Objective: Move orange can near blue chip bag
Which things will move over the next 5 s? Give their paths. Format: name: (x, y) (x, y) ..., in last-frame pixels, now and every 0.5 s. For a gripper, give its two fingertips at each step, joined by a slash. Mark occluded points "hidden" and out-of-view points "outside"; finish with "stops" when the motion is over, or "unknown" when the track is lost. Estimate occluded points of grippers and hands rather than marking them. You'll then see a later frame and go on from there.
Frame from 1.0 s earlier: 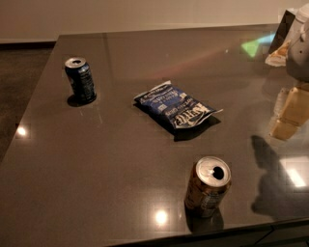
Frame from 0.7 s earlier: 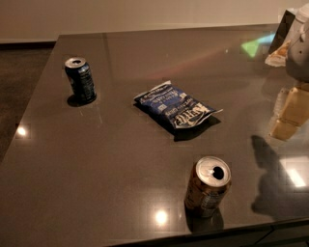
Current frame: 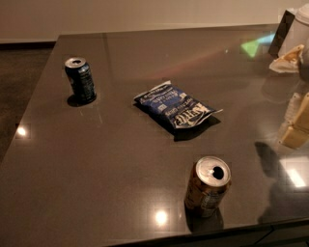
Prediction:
orange can: (207, 188) (207, 188) (207, 188) (207, 188) (207, 188) (207, 188) (207, 188) (208, 184) (210, 174) (212, 146) (212, 133)
robot gripper: (270, 67)/(283, 148) (256, 83)/(273, 172) (241, 100)/(263, 196) (226, 115)/(252, 218) (215, 126)/(243, 232) (207, 133)/(237, 242) (201, 147)/(220, 227) (197, 157)/(206, 206) (200, 146)/(206, 191) (205, 121)/(207, 158) (207, 110)/(206, 141)

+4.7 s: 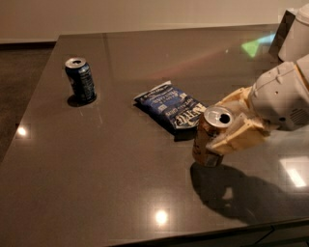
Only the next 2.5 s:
orange can: (212, 137) (212, 130) (211, 124) (212, 120) (215, 123) (218, 125)
robot gripper: (207, 113)/(207, 147) (207, 108)/(206, 138) (207, 103)/(205, 130) (208, 100)/(204, 125) (216, 92)/(208, 136) (224, 84)/(212, 146)

